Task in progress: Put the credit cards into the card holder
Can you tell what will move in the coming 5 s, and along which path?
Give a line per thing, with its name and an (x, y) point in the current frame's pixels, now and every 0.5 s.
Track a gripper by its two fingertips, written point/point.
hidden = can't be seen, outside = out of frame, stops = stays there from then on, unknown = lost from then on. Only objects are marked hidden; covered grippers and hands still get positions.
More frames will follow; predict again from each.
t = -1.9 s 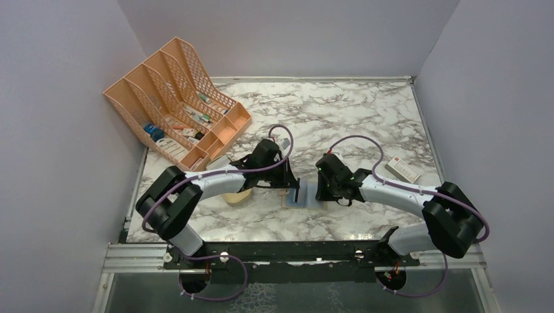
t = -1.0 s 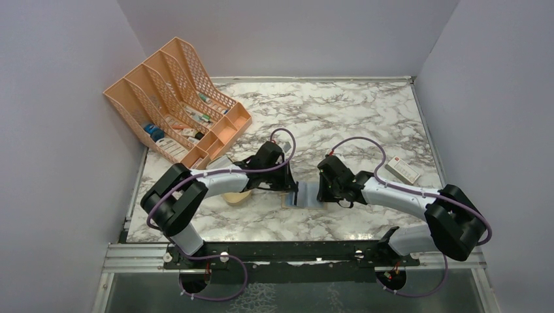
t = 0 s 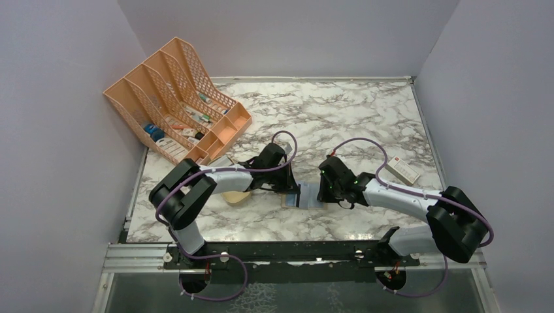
robot's left gripper: (299, 191)/(299, 191) (298, 190)/(298, 190) (299, 190)/(299, 190) (299, 189)/(299, 189) (299, 189)/(299, 189) (300, 189)/(300, 189) (301, 189)/(301, 189) (299, 188)/(306, 187) (298, 189)/(306, 188) (300, 191)/(308, 190) (304, 193)/(311, 192)

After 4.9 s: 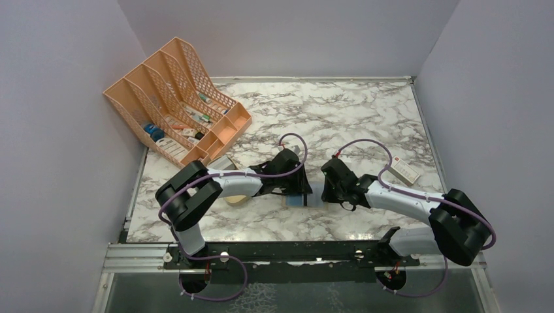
robot's left gripper: (304, 192)/(311, 191) (303, 192)/(311, 191) (304, 192)/(311, 192) (308, 194)/(314, 194) (309, 191)/(317, 191) (301, 184)/(311, 185) (266, 160)/(277, 167) (230, 159)/(240, 167) (223, 166)/(233, 174) (220, 165)/(227, 172) (220, 165)/(225, 169)
robot's right gripper: (322, 197)/(326, 197) (325, 194)/(329, 194) (326, 197)/(330, 198) (325, 196)/(328, 196) (325, 196)/(328, 196) (324, 193)/(330, 194) (317, 190)/(323, 190) (312, 190)/(318, 190) (311, 183)/(317, 183) stops

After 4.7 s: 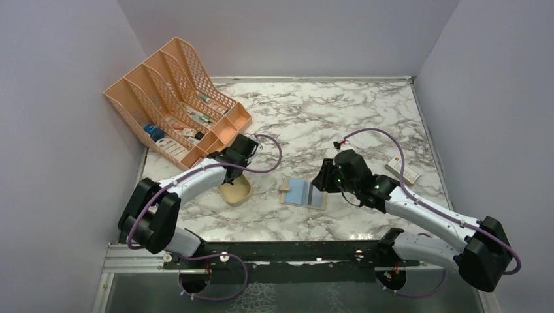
grey credit card with black stripe: hidden hidden hidden hidden hidden (255, 156) (285, 181) (289, 186) (299, 189) (309, 189) (310, 190)
robot's left gripper: (220, 165)/(226, 171) (221, 165)/(225, 169) (222, 163)/(225, 166) (225, 165)/(225, 165) (230, 161)/(230, 161) (253, 156)/(253, 156) (280, 178)/(280, 178) (283, 181)/(285, 183) (273, 170)/(280, 175) (276, 175)/(279, 177) (281, 185)/(282, 186)
robot's right gripper: (313, 181)/(319, 181) (313, 181)/(319, 181) (313, 181)/(319, 181) (313, 182)/(319, 182) (313, 178)/(319, 177) (297, 178)/(301, 176) (294, 174)/(298, 171) (295, 172)/(295, 172) (303, 177)/(304, 177) (313, 176)/(314, 176) (314, 177)/(315, 177)

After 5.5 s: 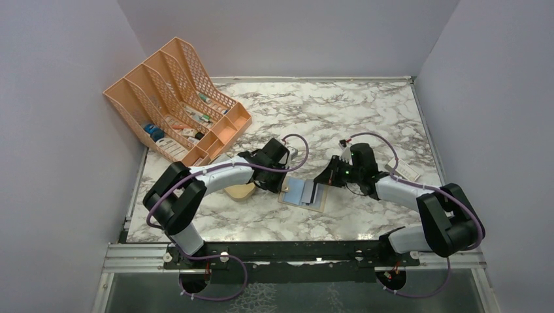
robot's left gripper: (280, 191)/(280, 191) (282, 195)/(283, 196) (284, 199)/(285, 199) (284, 199)/(285, 199) (284, 199)/(285, 199) (284, 199)/(285, 199) (284, 199)/(285, 199) (285, 199)/(286, 199) (287, 199)/(288, 199) (289, 200)/(290, 201) (291, 202)/(292, 203)

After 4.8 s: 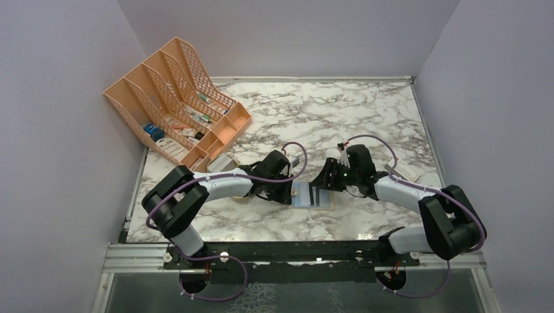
robot's left gripper: (290, 202)/(291, 203) (291, 202)/(292, 203) (291, 202)/(292, 202) (291, 202)/(292, 203) (294, 204)/(295, 204) (295, 201)/(299, 202) (299, 199)/(306, 200) (299, 197)/(307, 198) (298, 198)/(306, 199) stops
robot's right gripper: (311, 184)/(319, 186) (304, 191)/(312, 193) (307, 193)/(313, 195) (310, 196)/(313, 196) (311, 196)/(317, 197) stops

